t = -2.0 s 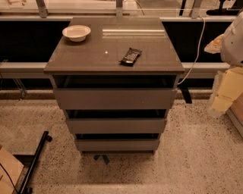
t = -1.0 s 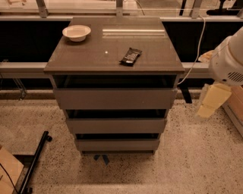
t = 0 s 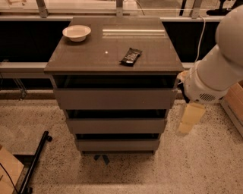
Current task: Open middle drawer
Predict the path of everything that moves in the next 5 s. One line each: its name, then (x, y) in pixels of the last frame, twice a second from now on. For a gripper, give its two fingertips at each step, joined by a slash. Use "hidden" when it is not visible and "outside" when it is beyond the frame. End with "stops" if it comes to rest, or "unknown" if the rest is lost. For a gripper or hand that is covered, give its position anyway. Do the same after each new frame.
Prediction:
robot gripper: (181, 134)/(177, 77) (170, 143)/(167, 91) (166, 147)/(163, 97) (163, 151)/(163, 102) (156, 150)/(161, 105) (150, 149)/(158, 107) (148, 149)/(156, 110) (146, 149)/(155, 111) (144, 149)/(155, 114) (143, 146)/(154, 115) (142, 144)/(153, 116)

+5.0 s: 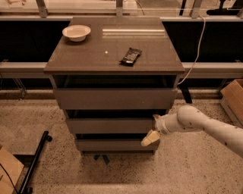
gray drawer: (116, 123) (116, 123) (116, 123) (116, 124) (115, 126) (115, 126) (115, 125) (116, 126) (116, 130) (116, 134) (116, 135)
robot gripper: (142, 144)/(153, 116) (142, 139)/(152, 114) (140, 134)/(149, 113) (142, 129)/(147, 117) (143, 129)/(144, 120) (142, 128)/(144, 120) (142, 128)/(144, 120) (143, 131)/(146, 122) (148, 140)/(153, 127) (152, 142)/(152, 136) (153, 145)/(153, 139)

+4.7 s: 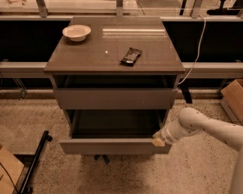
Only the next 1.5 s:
robot gripper: (153, 143)/(153, 136) (153, 146)/(153, 140) (153, 150)/(154, 141) (155, 154)/(157, 142)

